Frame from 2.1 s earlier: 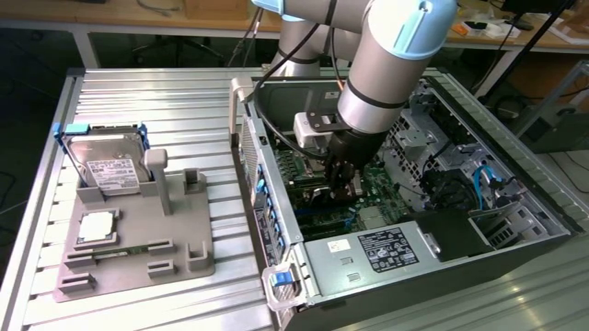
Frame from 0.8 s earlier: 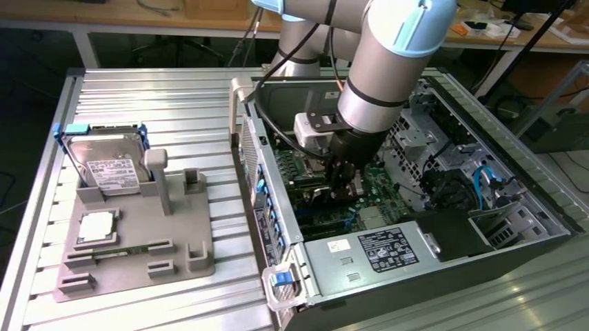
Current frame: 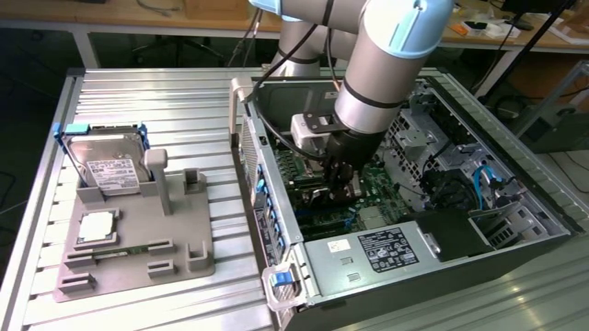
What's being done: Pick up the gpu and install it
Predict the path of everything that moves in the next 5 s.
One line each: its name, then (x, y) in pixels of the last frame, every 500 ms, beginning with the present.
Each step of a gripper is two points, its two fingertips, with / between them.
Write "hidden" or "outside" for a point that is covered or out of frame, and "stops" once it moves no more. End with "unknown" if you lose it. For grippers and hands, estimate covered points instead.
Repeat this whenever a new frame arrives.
gripper: (323, 193)/(326, 201) (322, 196)/(325, 204) (321, 197)/(324, 206) (321, 197)/(324, 206) (320, 195)/(324, 207) (321, 185)/(329, 205) (325, 175)/(334, 196) (327, 177)/(333, 192) (329, 181)/(331, 186) (331, 182)/(331, 182) (331, 181)/(331, 181)

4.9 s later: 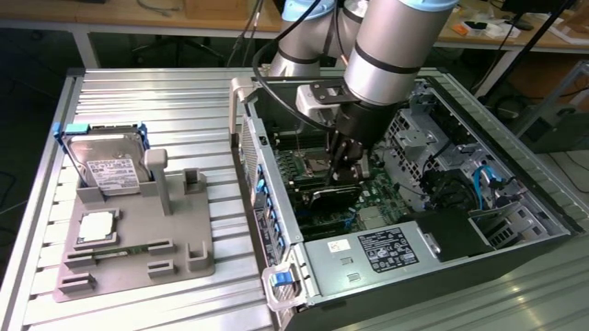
gripper: (331, 181)/(331, 182) (332, 179)/(332, 180) (331, 180)/(332, 180) (330, 183)/(330, 183) (328, 187)/(328, 187) (328, 188)/(328, 189) (326, 192)/(326, 192) (326, 192)/(326, 192) (325, 189)/(325, 189) (320, 187)/(320, 188) (315, 185)/(315, 186)

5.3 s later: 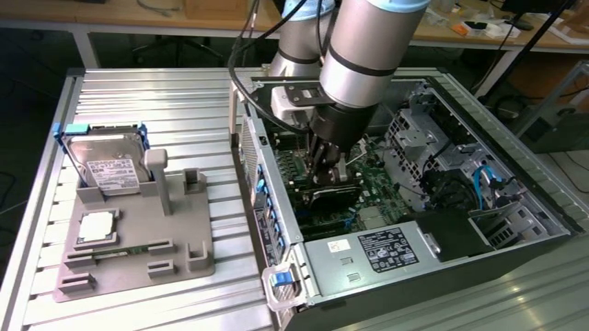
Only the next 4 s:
gripper: (312, 184)/(312, 184) (304, 182)/(304, 182) (296, 181)/(296, 181) (289, 181)/(289, 181) (285, 181)/(285, 182) (284, 182)/(284, 182) (283, 185)/(283, 185) (283, 183)/(283, 183) (287, 176)/(287, 176)

